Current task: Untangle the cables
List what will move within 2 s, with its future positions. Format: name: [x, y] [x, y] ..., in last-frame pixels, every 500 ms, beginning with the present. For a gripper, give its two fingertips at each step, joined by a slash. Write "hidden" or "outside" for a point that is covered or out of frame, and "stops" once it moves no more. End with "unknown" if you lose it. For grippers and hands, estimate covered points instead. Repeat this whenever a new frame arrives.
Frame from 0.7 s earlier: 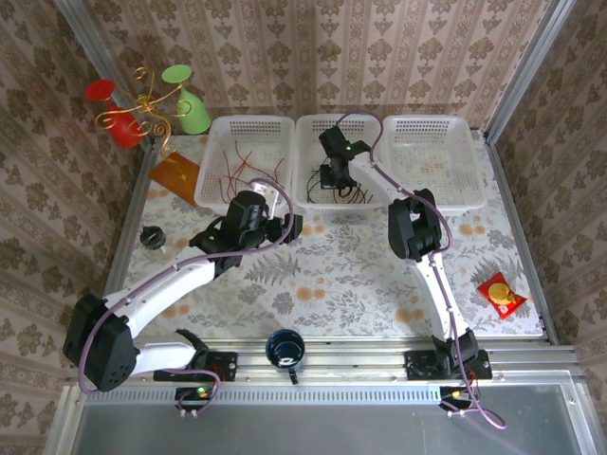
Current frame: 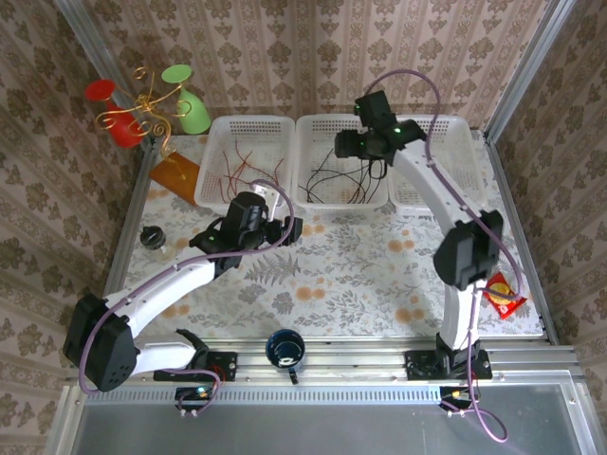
robot's left gripper: [272, 214]/[297, 220] [232, 199]/[260, 201] [200, 217]/[234, 219] [189, 224]/[223, 225] [185, 224]/[217, 224]
robot's right gripper: [343, 147]/[370, 147] [391, 203]/[421, 206] [408, 233]/[443, 237] [419, 221]/[453, 227] [413, 210]/[446, 214]

